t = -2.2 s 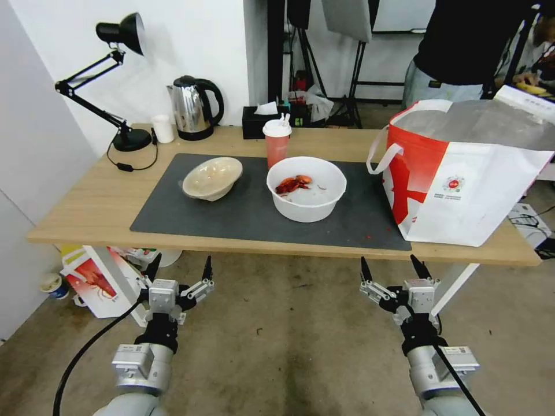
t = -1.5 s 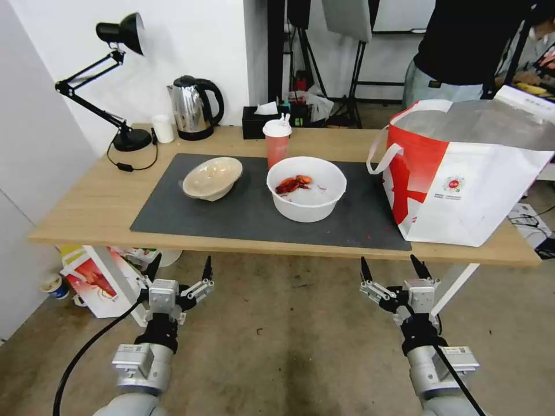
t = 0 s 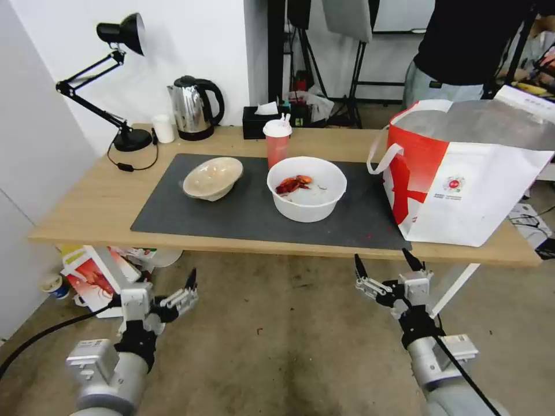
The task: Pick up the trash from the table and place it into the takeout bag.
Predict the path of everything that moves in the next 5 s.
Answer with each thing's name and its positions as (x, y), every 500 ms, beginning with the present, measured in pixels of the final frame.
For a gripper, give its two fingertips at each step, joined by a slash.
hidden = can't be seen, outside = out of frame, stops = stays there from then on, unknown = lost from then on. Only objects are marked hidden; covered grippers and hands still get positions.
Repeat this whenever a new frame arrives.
robot's left gripper: (150, 262)/(198, 260) (146, 278)/(193, 273) (146, 266)/(192, 259) (150, 255)/(197, 250) (152, 253)/(199, 250) (153, 252)/(200, 249) (162, 250)/(208, 249) stops
robot's right gripper: (406, 252)/(360, 256) (380, 240)/(340, 252) (374, 228)/(335, 245) (379, 209)/(338, 227) (380, 171)/(338, 192) (362, 142)/(322, 158) (333, 161)/(299, 177) (307, 161)/(276, 181) (295, 167)/(266, 188) (294, 179)/(266, 200) (296, 182)/(268, 203)

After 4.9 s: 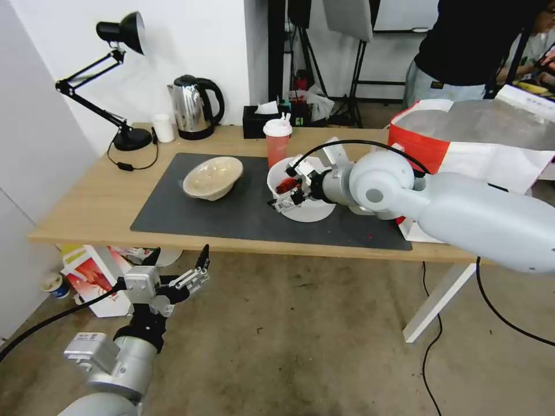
white plastic bowl with food scraps: (306, 188) (306, 188) (306, 188) (306, 188) (306, 188) (305, 189) (304, 188) (305, 178) (305, 169) (305, 153) (306, 128)
robot's right gripper: (296, 182)/(268, 202) (292, 184)/(265, 204) (292, 188)/(265, 208) (291, 189)/(264, 209) (291, 191)/(266, 210) (284, 194)/(271, 203) (275, 202)/(275, 202) (274, 202)/(274, 203) (276, 175)/(276, 175) (276, 144)/(276, 145) (273, 120)/(273, 120)

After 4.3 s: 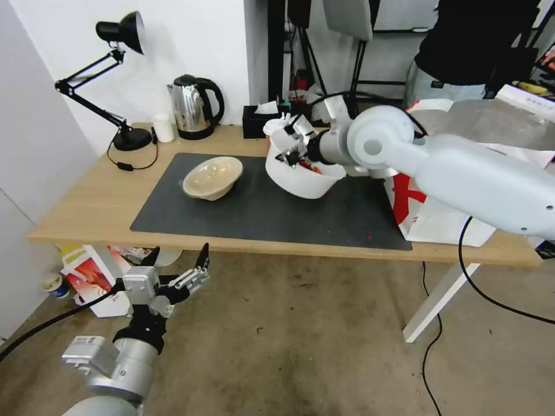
white plastic bowl with food scraps: (305, 163) (306, 138) (306, 113) (307, 88) (346, 86) (386, 84) (425, 82) (448, 83) (457, 86) (455, 103) (446, 131)
robot's left gripper: (160, 250)/(207, 246) (162, 248)/(207, 244) (162, 247)/(207, 243) (163, 246)/(208, 242) (163, 246)/(209, 243) (165, 245)/(211, 243) (168, 244)/(213, 242) stops
robot's right gripper: (277, 162)/(277, 162) (275, 133)/(275, 133) (271, 110)/(271, 110) (276, 75)/(276, 75) (308, 70)/(308, 70) (353, 66)/(353, 66) (397, 68)/(397, 68) (422, 65)/(422, 65) (431, 67)/(431, 67) (428, 85)/(428, 85) (429, 102)/(426, 103)

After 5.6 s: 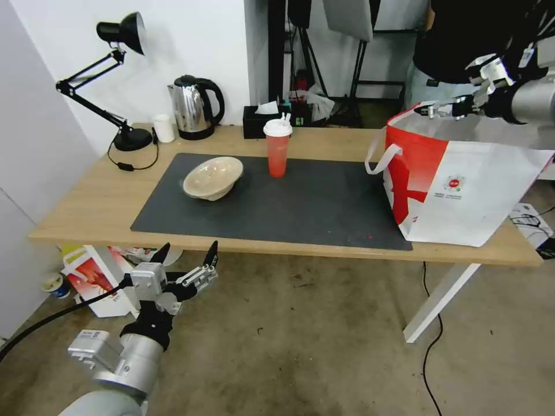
robot's left gripper: (171, 246)/(216, 244) (170, 245)/(215, 243) (161, 249)/(207, 244) (154, 252)/(201, 246) stops
robot's right gripper: (447, 101)/(416, 109) (475, 64)/(427, 75) (439, 34)/(383, 43) (432, 81)/(376, 87) (421, 143)/(365, 151) (399, 192)/(346, 200) (392, 244)/(344, 244) (404, 266)/(355, 260) (407, 268)/(358, 260) (406, 268)/(357, 260) (362, 231)/(317, 240)

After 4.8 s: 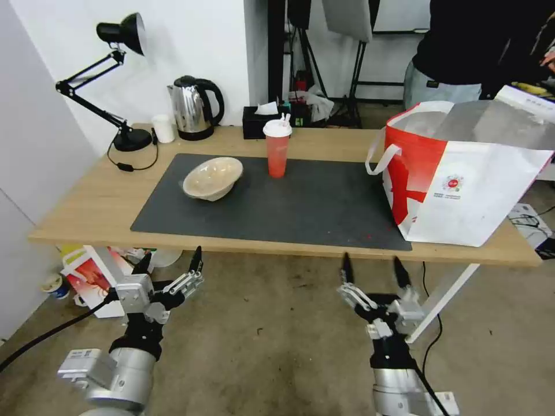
robot's left gripper: (152, 255)/(199, 249) (154, 254)/(201, 248) (157, 254)/(203, 249) (159, 255)/(204, 250) (161, 256)/(205, 251) (165, 256)/(209, 252) stops
robot's right gripper: (390, 254)/(343, 251) (334, 196)/(294, 213) (322, 161)/(287, 168) (306, 147)/(273, 150) (306, 144)/(274, 148) (304, 143)/(273, 145) (299, 141)/(270, 142) (293, 143)/(264, 144) (290, 142)/(261, 143) (283, 143)/(262, 143) (281, 139)/(271, 140)

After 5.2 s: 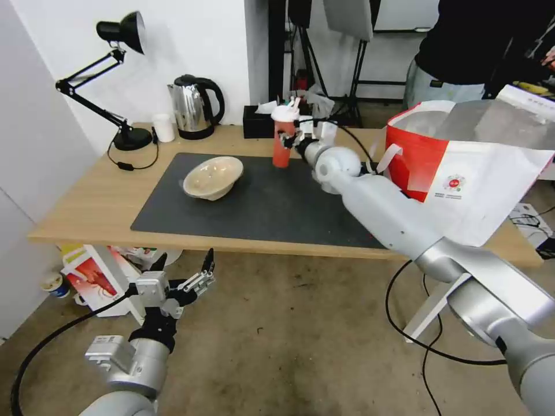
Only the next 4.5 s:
red drink cup with white lid: (284, 134) (317, 105) (350, 76) (391, 50) (441, 58) (469, 73) (467, 92) (460, 117) (436, 161) (438, 163)
robot's right gripper: (286, 131)/(280, 131) (307, 114)/(304, 114) (336, 72)/(333, 72) (387, 49)/(384, 49) (445, 57)/(442, 57) (469, 71)/(465, 71) (465, 91)/(462, 91) (466, 106)/(454, 107) (481, 111)/(440, 117) (493, 111)/(441, 118)

